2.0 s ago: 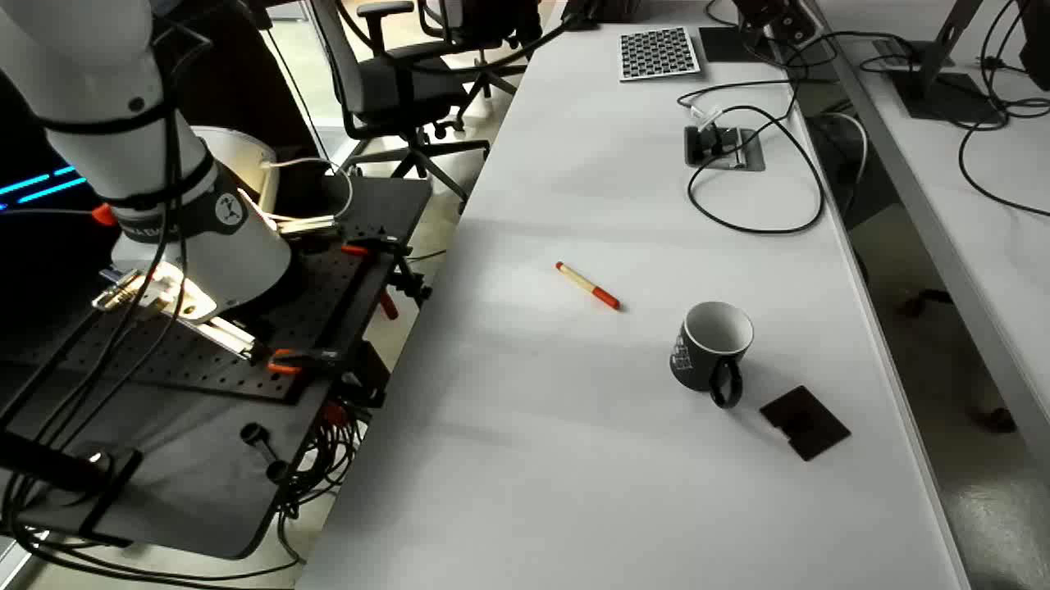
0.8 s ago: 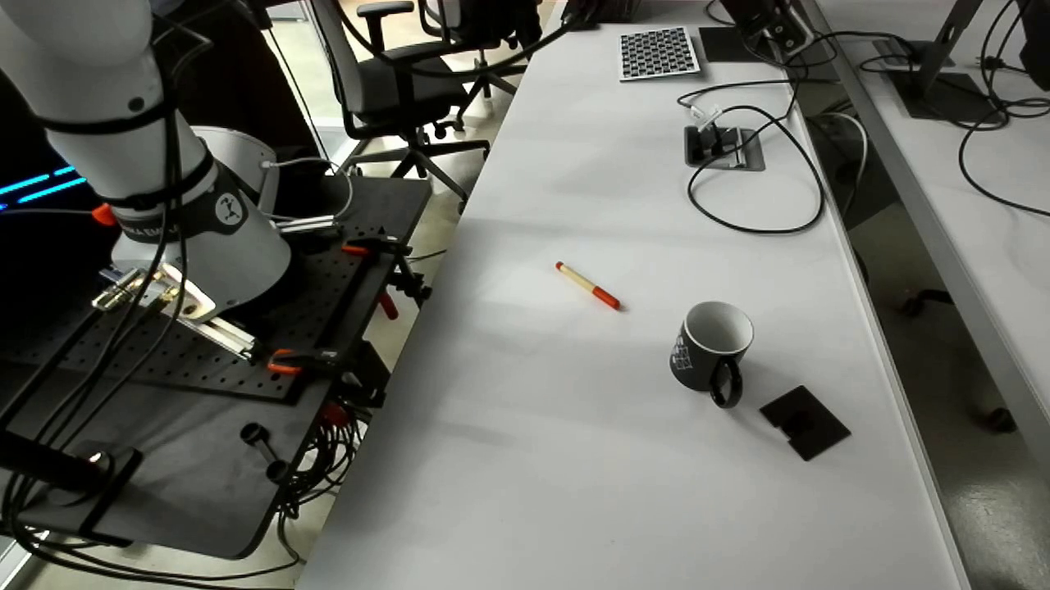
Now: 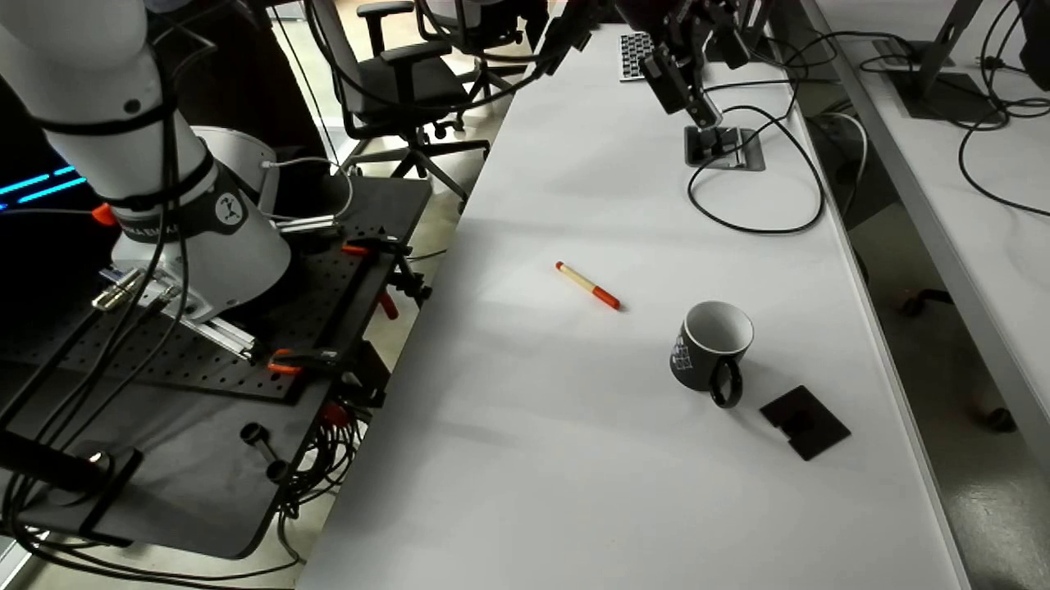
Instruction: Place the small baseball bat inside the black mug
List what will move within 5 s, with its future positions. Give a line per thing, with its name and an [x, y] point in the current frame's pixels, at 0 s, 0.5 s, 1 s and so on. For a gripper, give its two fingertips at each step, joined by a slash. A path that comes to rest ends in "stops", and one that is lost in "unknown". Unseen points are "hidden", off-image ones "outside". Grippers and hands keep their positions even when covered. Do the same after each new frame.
gripper: [717, 124]/[742, 67] [686, 157]/[713, 105] [687, 150]/[714, 99] [663, 154]/[696, 105] [651, 213]/[695, 174] [609, 236]/[656, 209] [604, 237]/[650, 213] [601, 253]/[645, 228] [582, 273]/[626, 250] [569, 281]/[611, 260] [579, 291]/[621, 270]

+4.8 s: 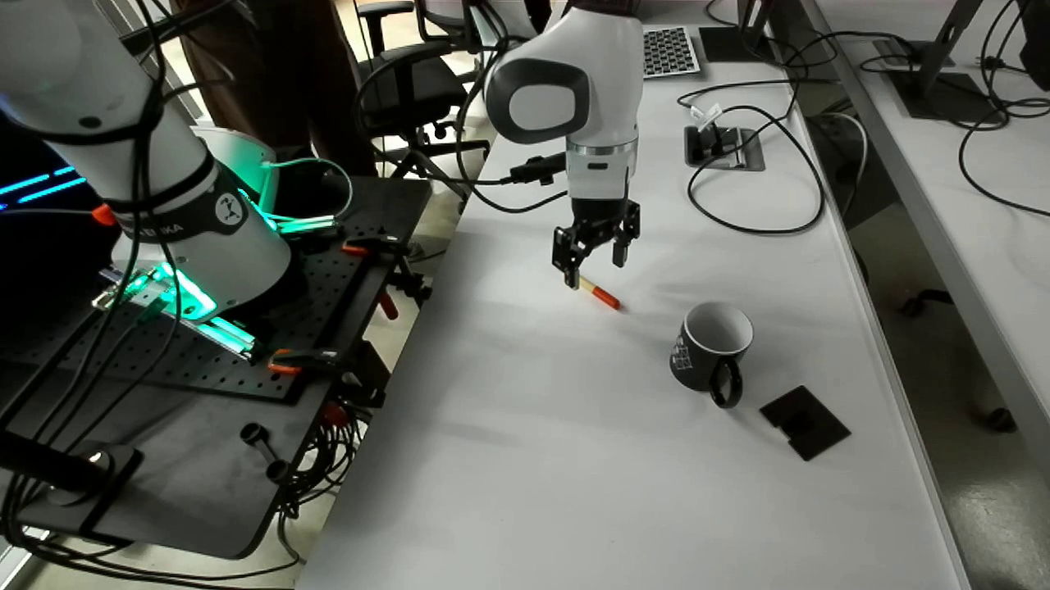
gripper: [576, 288]/[617, 266] [582, 293]/[623, 272] [582, 292]/[622, 270] [577, 302]/[618, 281] [576, 314]/[618, 294] [574, 309]/[615, 289] [576, 305]/[616, 285] [584, 305]/[611, 291] [599, 300]/[606, 296] stops

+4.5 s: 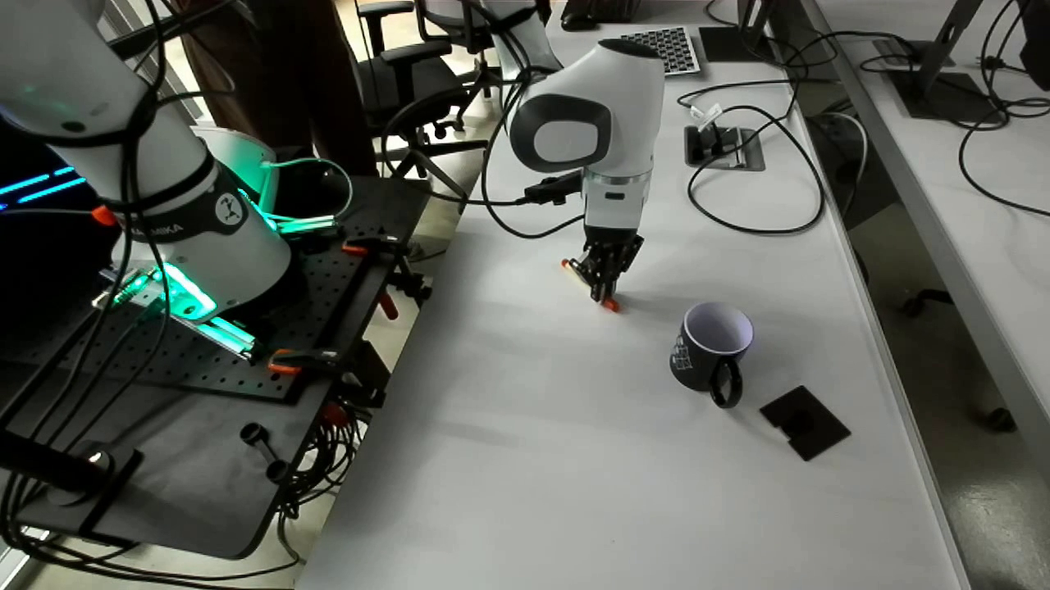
small tan bat with red ends: [591, 285] [601, 282] [612, 278] [623, 275] [630, 269] [639, 269] [678, 261] [716, 256] [719, 274] [727, 281] [735, 286]
gripper: [599, 301]/[607, 297] [605, 304]/[612, 300] [622, 295]/[630, 291] [633, 287]/[642, 283] [640, 280]/[649, 276] [645, 281]/[655, 276] [695, 272]/[706, 267] [725, 262]/[738, 256] [726, 281]/[739, 275] [738, 288]/[752, 282] [744, 290]/[758, 284]

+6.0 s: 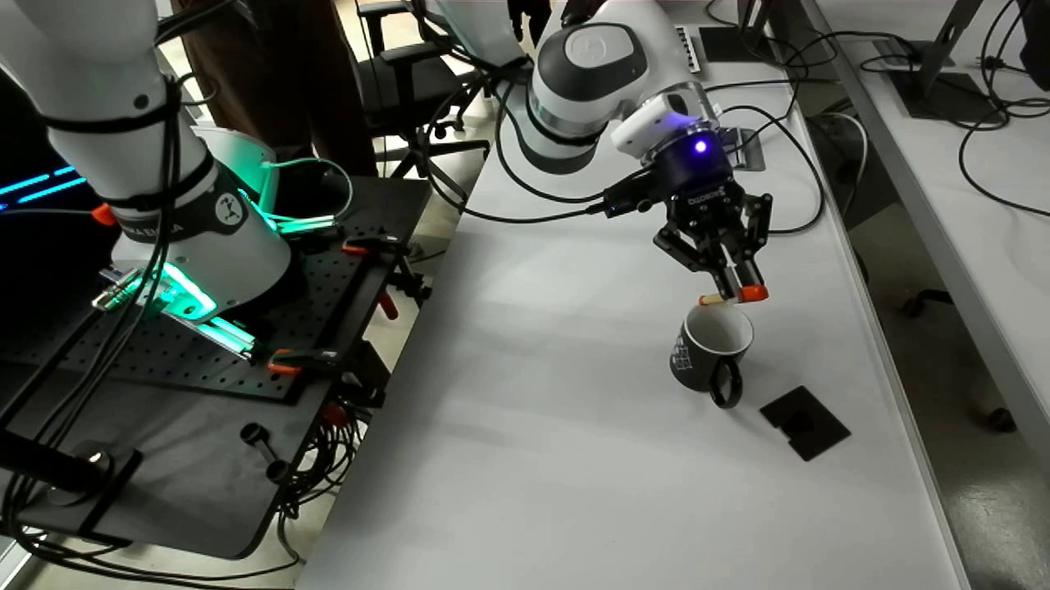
small tan bat with red ends: [733, 297] [727, 313] [721, 330] [715, 346] stops
gripper: [740, 301]/[754, 296] [719, 306]/[765, 291] [699, 305]/[777, 279] [699, 305]/[776, 279] [705, 302]/[781, 275] [724, 293]/[785, 270] [720, 270]/[784, 243] [727, 244]/[768, 225] [708, 231]/[730, 224] [696, 229]/[716, 223] [715, 212]/[708, 205]

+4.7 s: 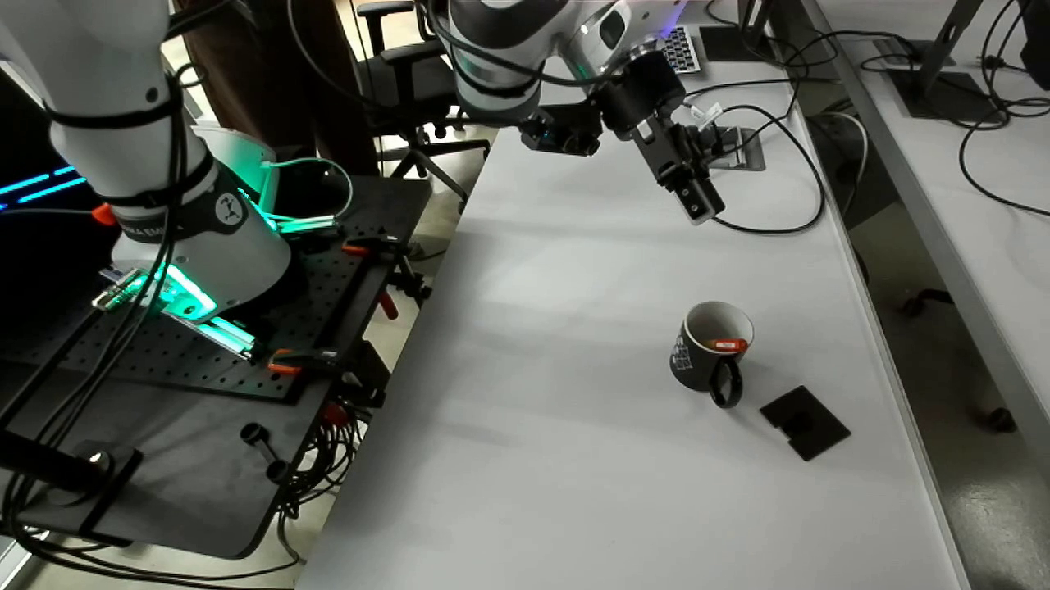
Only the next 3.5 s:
gripper: [707, 222]/[717, 215] [726, 212]/[706, 208] [768, 216]/[719, 222] [788, 212]/[717, 226] [797, 223]/[719, 229] [815, 177]/[734, 183] stops

